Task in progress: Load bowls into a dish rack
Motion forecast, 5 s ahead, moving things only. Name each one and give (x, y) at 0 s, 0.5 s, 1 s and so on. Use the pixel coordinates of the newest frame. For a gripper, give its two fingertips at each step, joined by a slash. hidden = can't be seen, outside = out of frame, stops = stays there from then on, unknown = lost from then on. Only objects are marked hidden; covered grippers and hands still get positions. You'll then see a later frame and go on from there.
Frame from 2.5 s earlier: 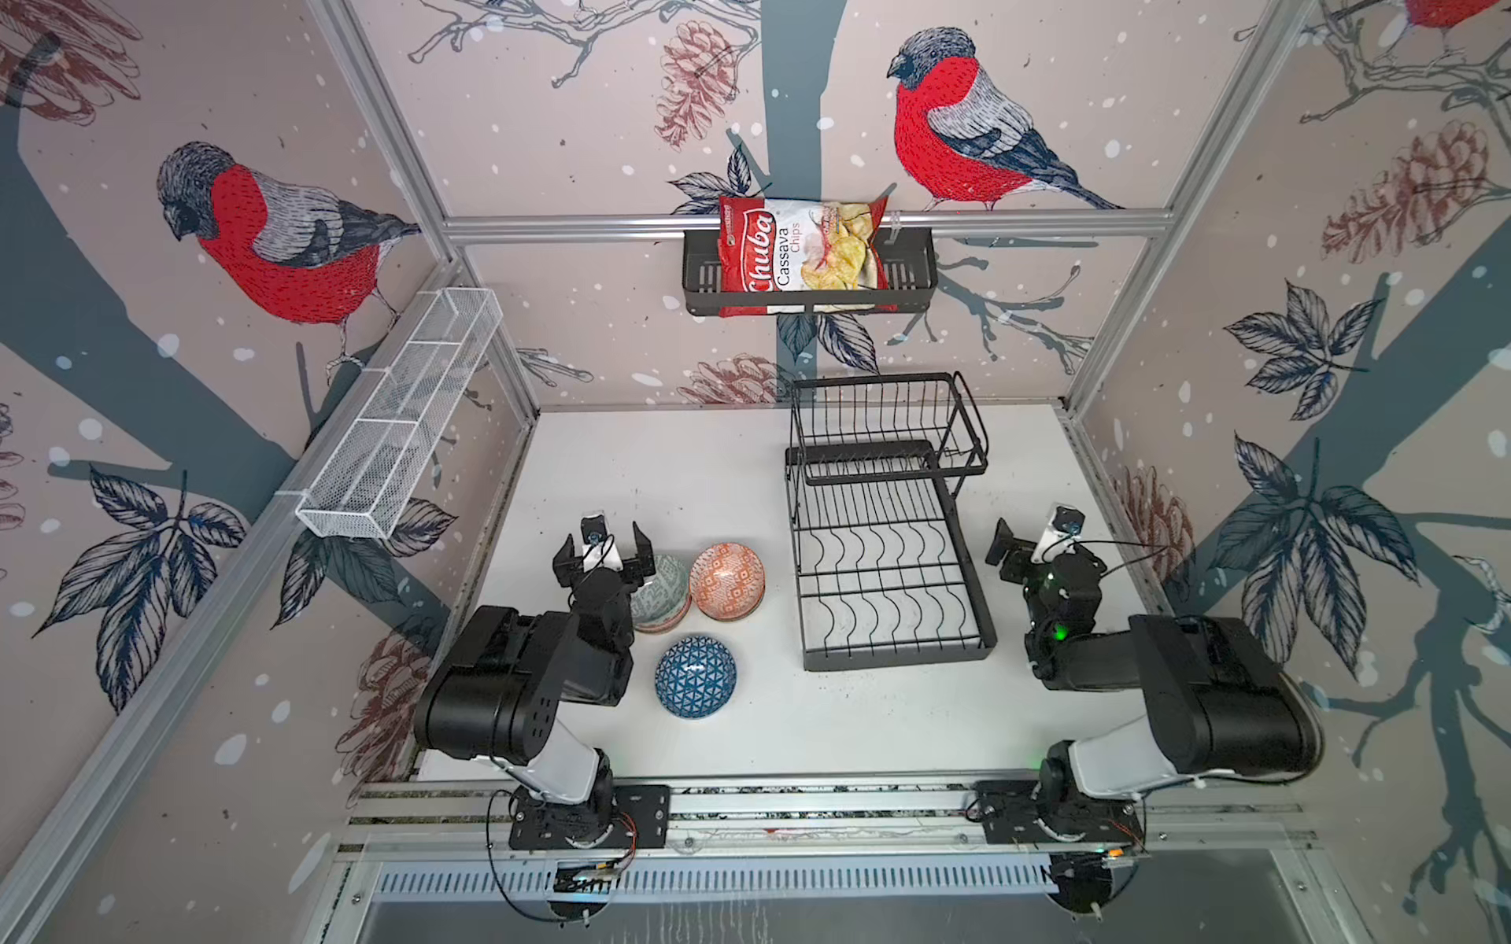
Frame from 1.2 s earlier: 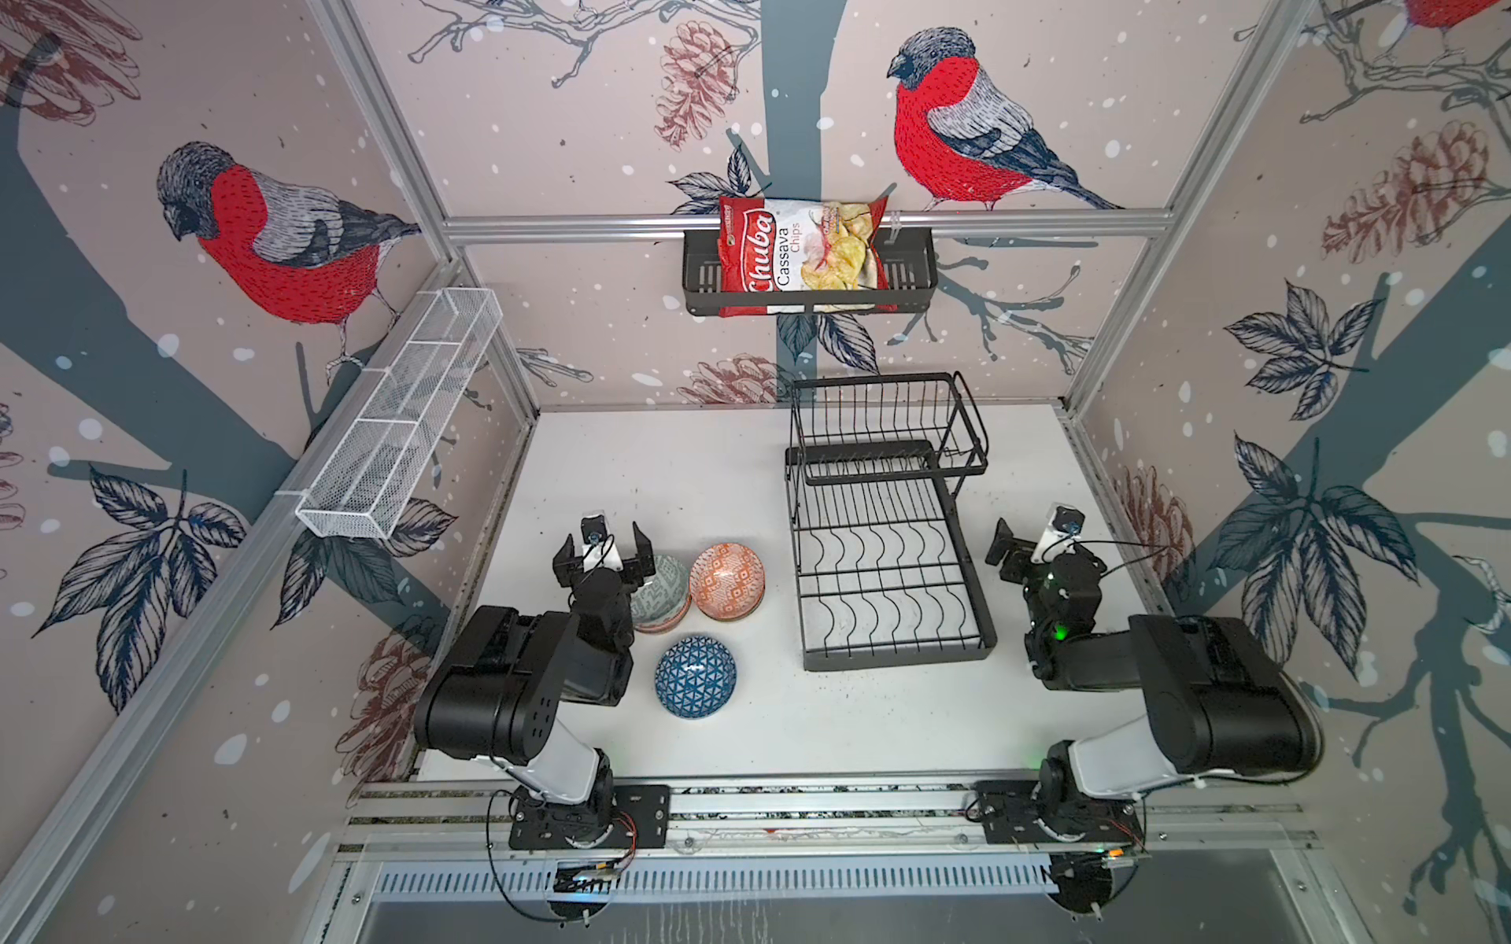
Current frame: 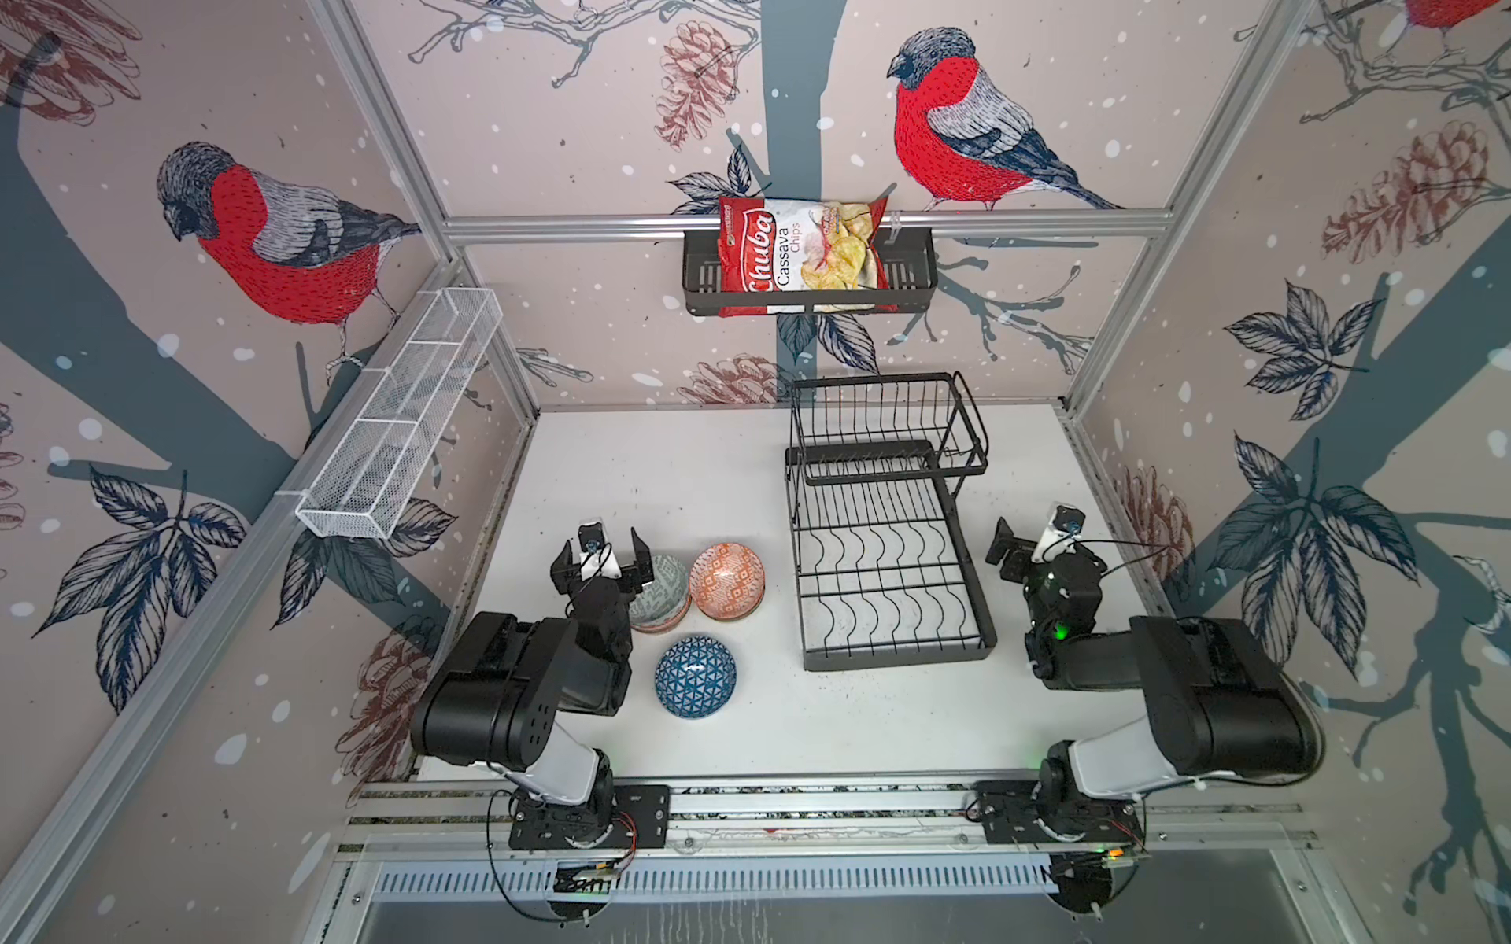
robot's left gripper: (571, 543)/(630, 531) (563, 534)/(624, 520) (553, 525)/(615, 507) (552, 524)/(611, 500) (581, 528)/(637, 504) (623, 530)/(674, 511) (642, 536)/(690, 519) stops
robot's right gripper: (1001, 521)/(1059, 534) (1008, 509)/(1068, 523) (1021, 496)/(1082, 515) (1000, 488)/(1059, 507) (939, 505)/(999, 513) (880, 524)/(938, 519) (805, 537)/(860, 521) (749, 550)/(798, 528) (739, 562)/(775, 544) (737, 563)/(762, 550) (746, 560)/(756, 555)

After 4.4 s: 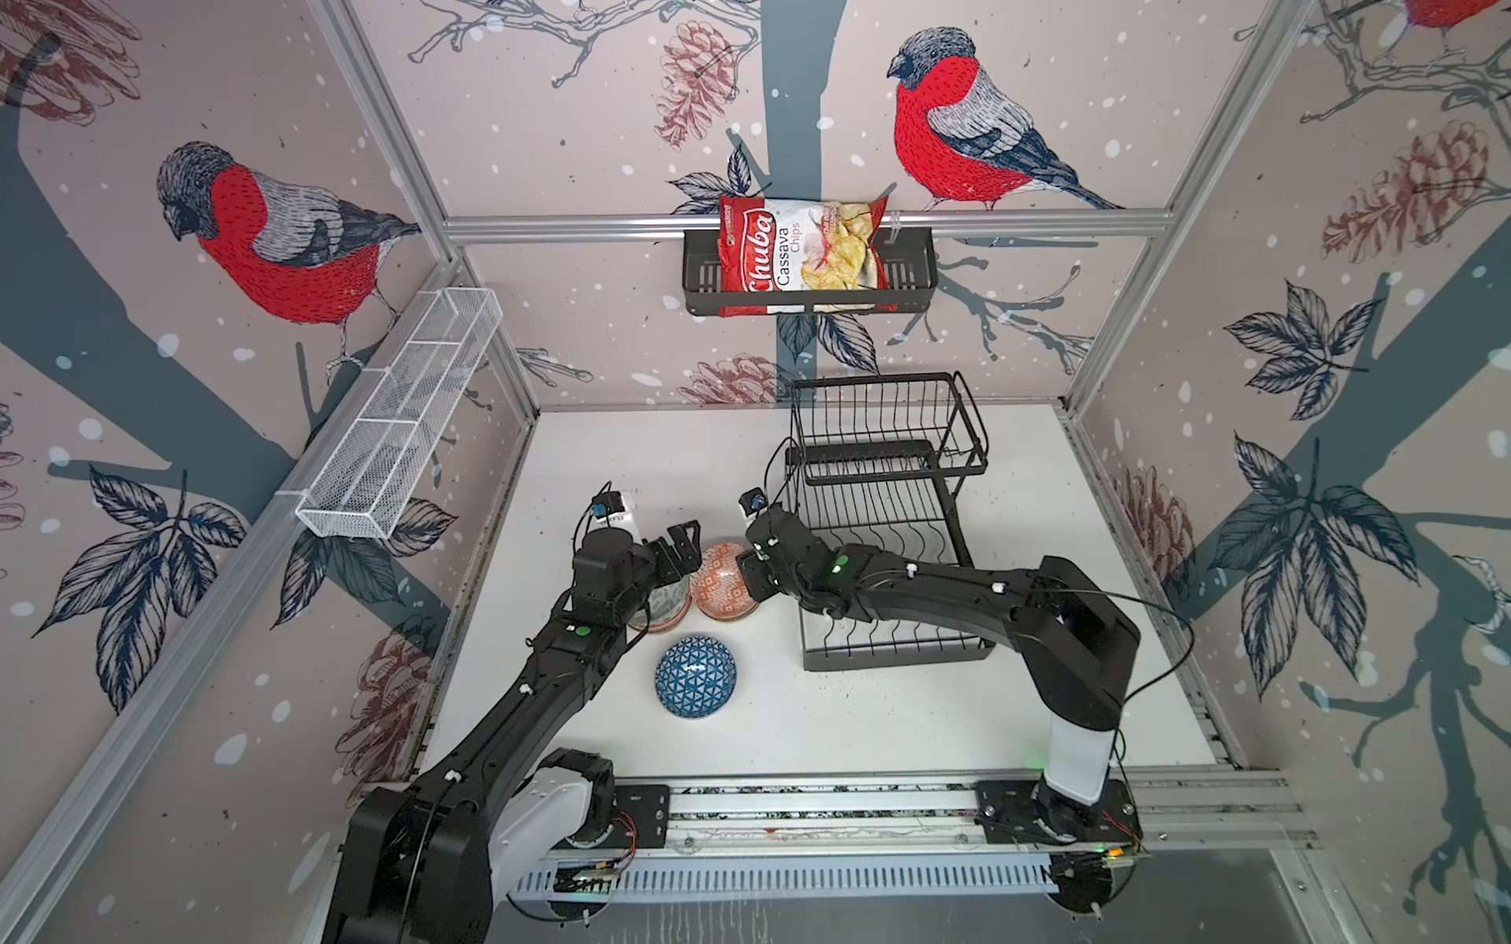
orange patterned bowl with blue-white outside: (727, 581) (726, 577) (726, 573) (725, 569) (723, 565) (725, 560) (734, 562) (739, 555) (741, 548) stops
robot's left gripper: (649, 541)/(696, 525) (649, 543)/(697, 526) (645, 542)/(693, 525) (641, 544)/(691, 527) (642, 544)/(692, 529) (649, 537)/(704, 531) (665, 534)/(719, 530) (676, 546)/(726, 544) (692, 550)/(729, 547) (709, 547)/(725, 545) (722, 544)/(728, 543)
robot's right gripper: (737, 563)/(764, 549) (745, 561)/(758, 555) (747, 557)/(751, 555) (746, 550)/(749, 548) (746, 551)/(749, 549) (749, 543)/(752, 542) (763, 545)/(766, 544) (769, 539)/(771, 537) stops

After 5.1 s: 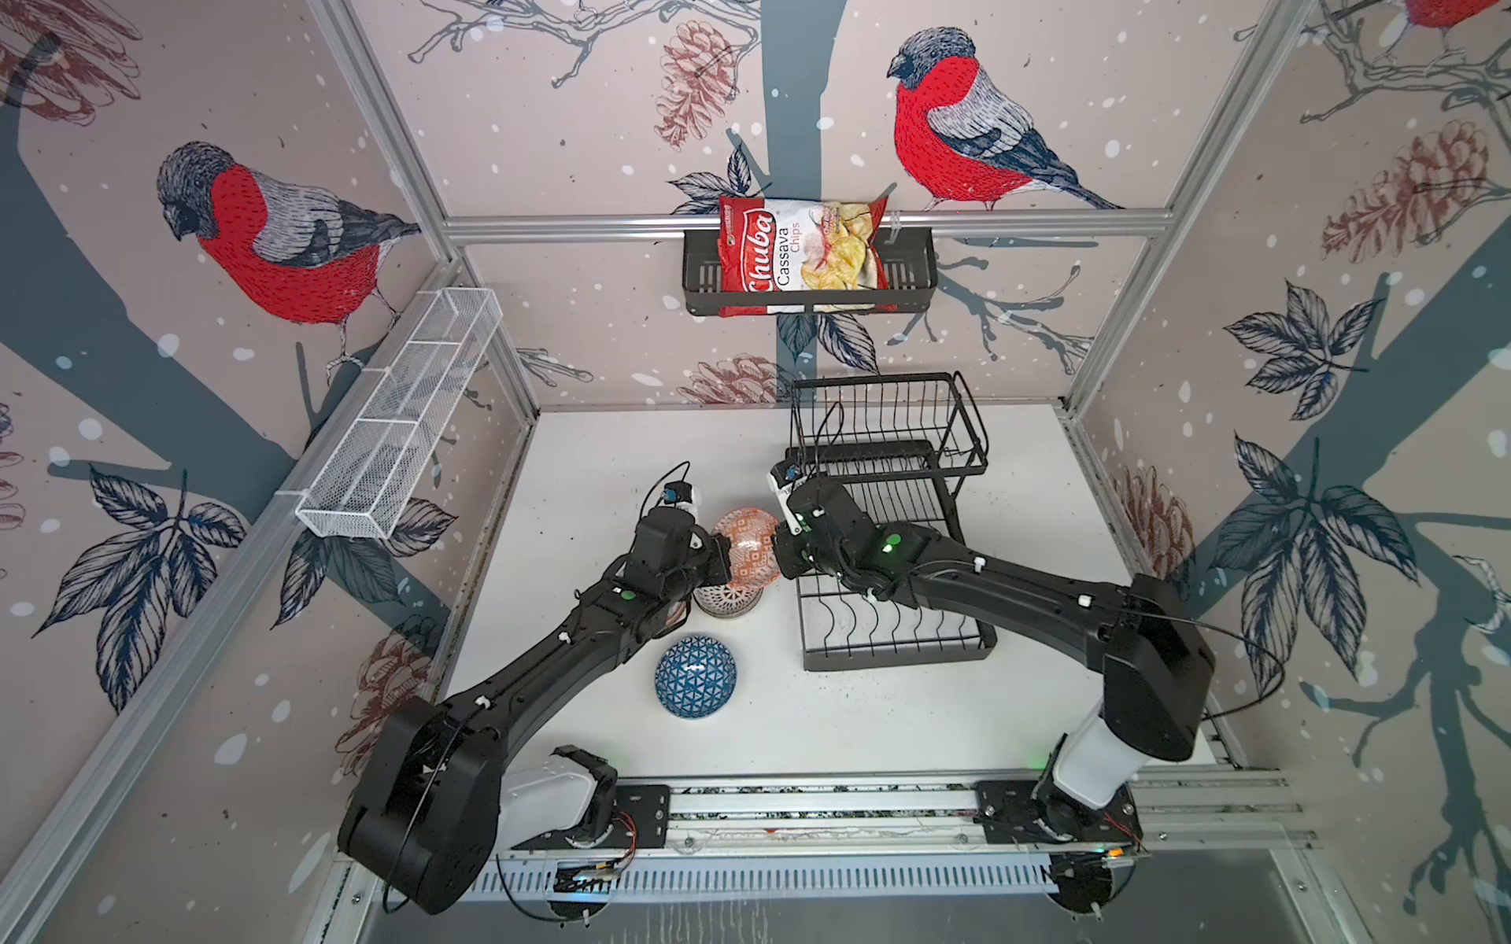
orange patterned bowl with blue-white outside: (748, 545) (756, 553) (768, 558) (782, 555) (792, 554) (806, 548) (809, 541) stops
robot's left gripper: (724, 544)/(729, 543) (733, 546)/(739, 545) (752, 546)/(757, 546) (773, 535)/(777, 536) (788, 531)/(791, 533) (807, 524)/(809, 526) (810, 519)/(811, 522) stops
robot's right gripper: (774, 531)/(777, 529) (767, 526)/(784, 518) (787, 538)/(827, 514) (817, 550)/(848, 518) (816, 567)/(837, 529) (817, 567)/(835, 527) (818, 566)/(833, 528) (813, 567)/(828, 528) (808, 561)/(824, 529) stops

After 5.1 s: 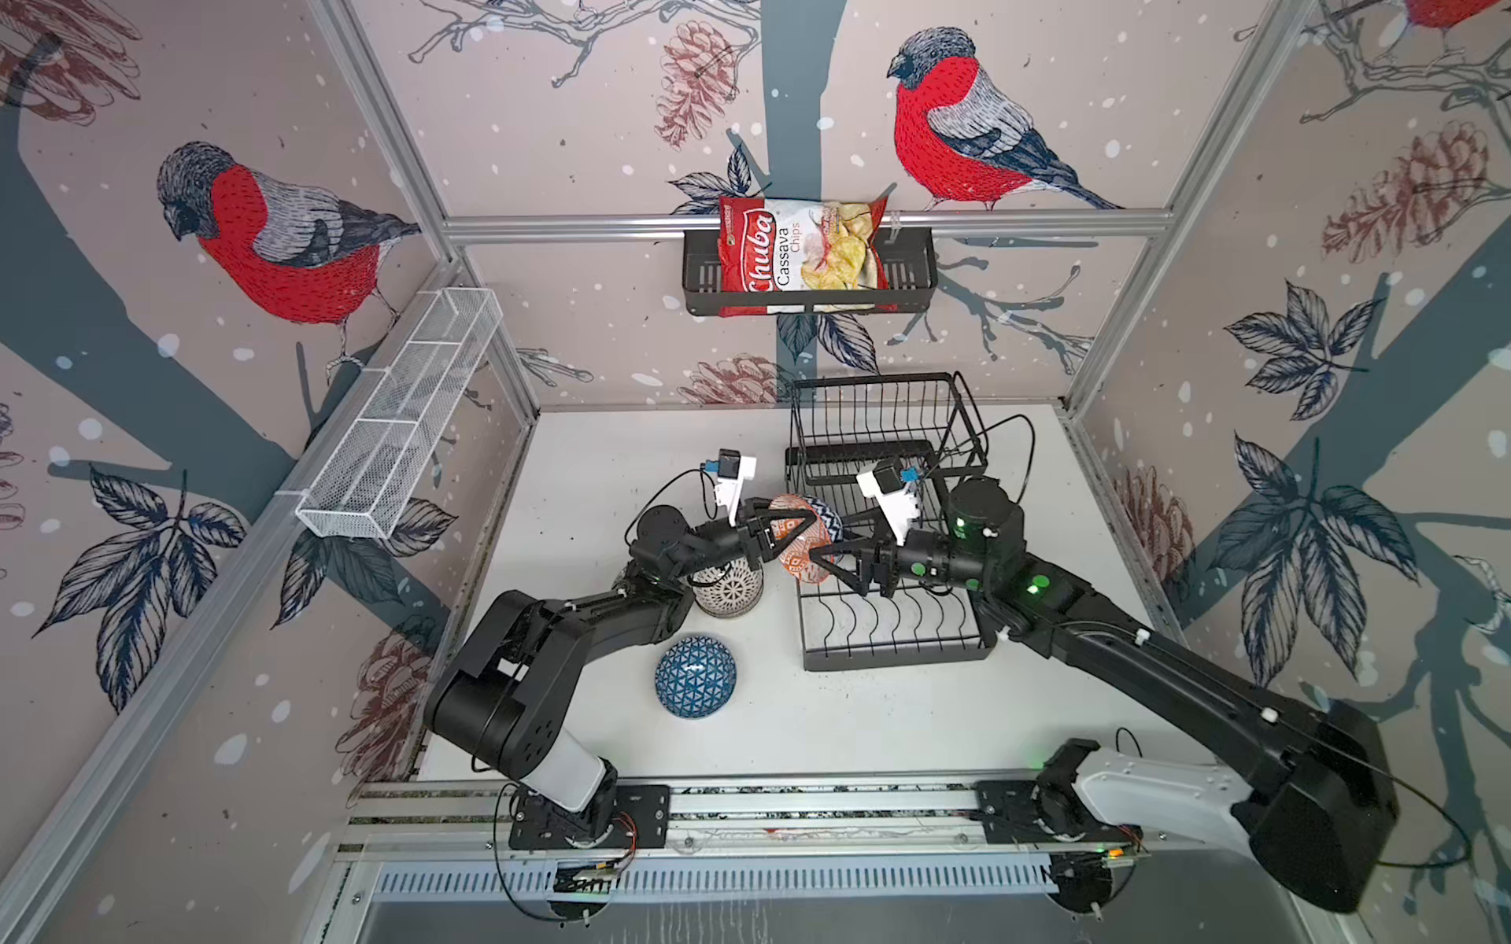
orange patterned bowl with blue-white outside: (805, 536) (810, 533) (822, 527) (835, 529) (865, 530) (892, 524) (904, 522) (902, 516) (899, 514) stops
robot's left gripper: (811, 509)/(814, 515) (810, 507)/(816, 517) (807, 508)/(817, 522) (795, 509)/(809, 525) (784, 513)/(801, 530) (776, 516)/(795, 533) (769, 520)/(789, 537) (762, 519)/(784, 537) stops
robot's right gripper: (810, 554)/(827, 528) (815, 547)/(833, 523) (825, 534)/(847, 515) (837, 540)/(862, 524) (858, 543)/(889, 531) (875, 536)/(912, 526) (877, 533)/(916, 523) (877, 531)/(916, 518) (881, 526)/(919, 512) (882, 531)/(916, 513) (882, 524)/(910, 503)

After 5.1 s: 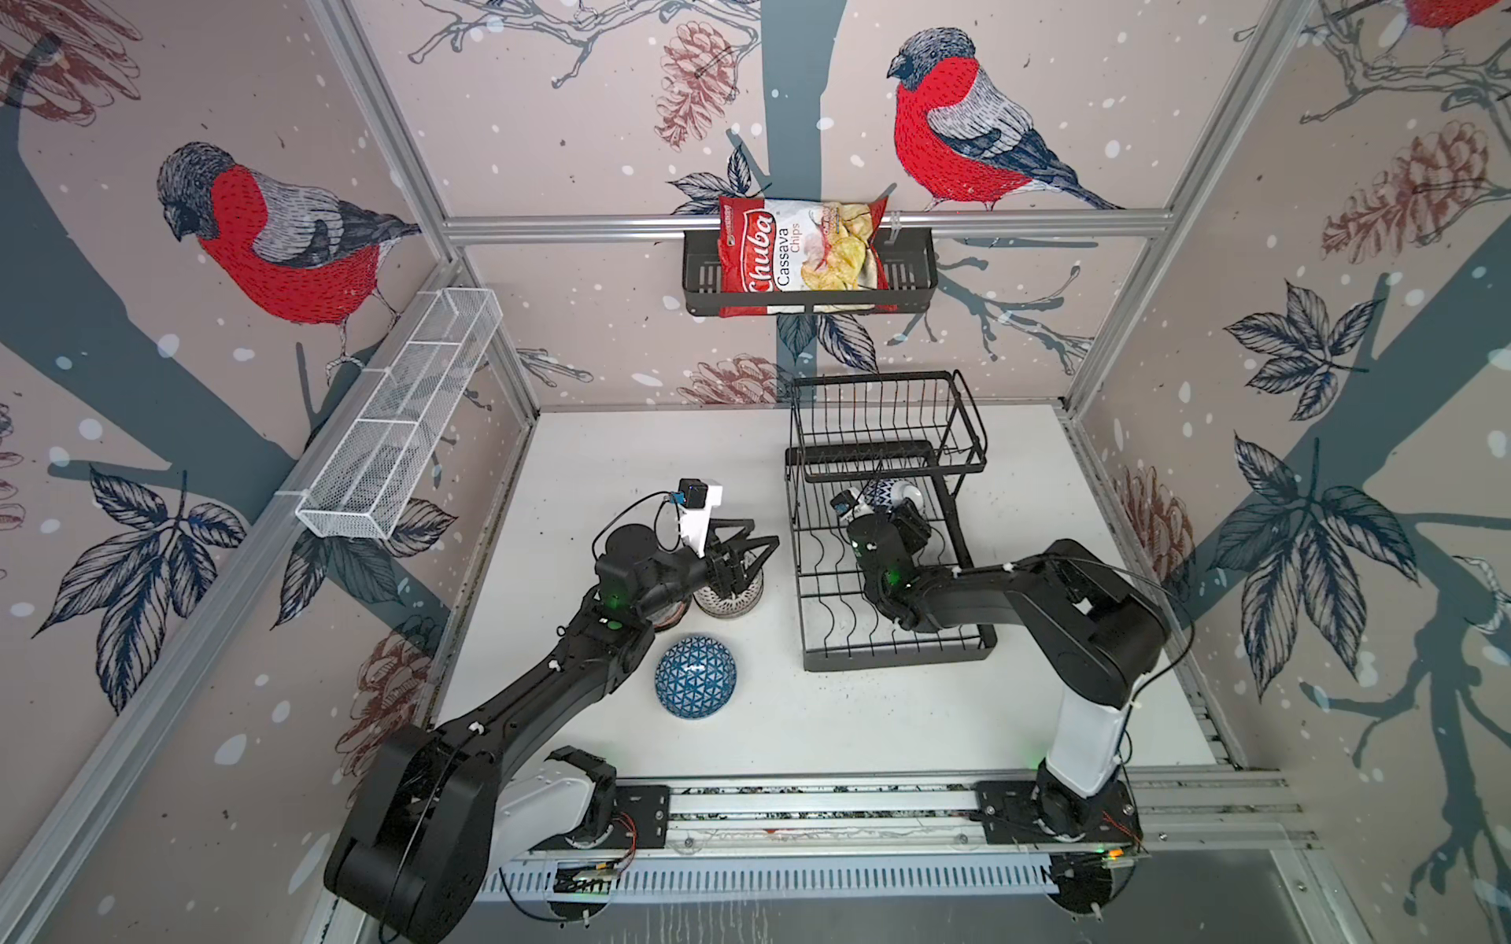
robot's right gripper: (881, 523)/(908, 502) (887, 507)/(912, 485) (885, 501)/(909, 479) (882, 499)/(906, 478) (878, 501)/(907, 477) (871, 496)/(910, 469) (865, 490)/(908, 467) (859, 495)/(901, 470) (847, 500)/(889, 472) (851, 513)/(893, 485) (861, 519)/(911, 496)

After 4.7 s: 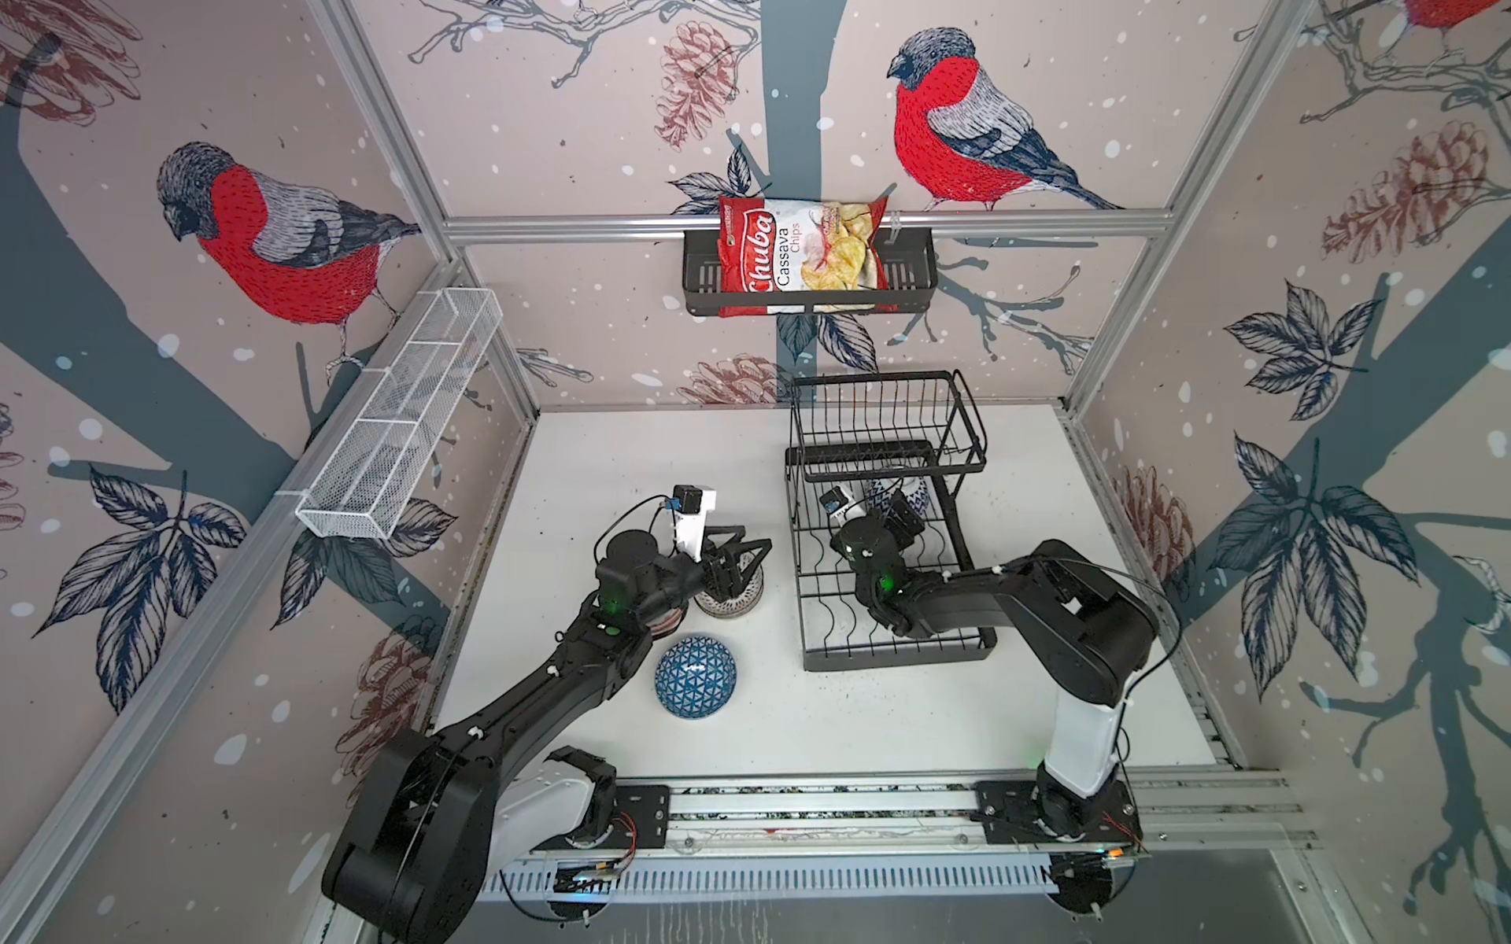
robot's left gripper: (746, 530)/(770, 543) (737, 524)/(762, 535) (717, 517)/(746, 521) (703, 533)/(733, 532) (689, 529)/(720, 525) (668, 539)/(701, 532) (652, 543)/(686, 534) (640, 548)/(675, 538) stops
robot's right gripper: (854, 520)/(898, 493) (865, 518)/(920, 498) (855, 526)/(917, 510) (848, 548)/(906, 531) (795, 574)/(848, 546) (754, 625)/(802, 590) (727, 653)/(766, 621) (715, 671)/(751, 640) (711, 670)/(738, 647) (717, 664)/(727, 655) (725, 656)/(729, 653)

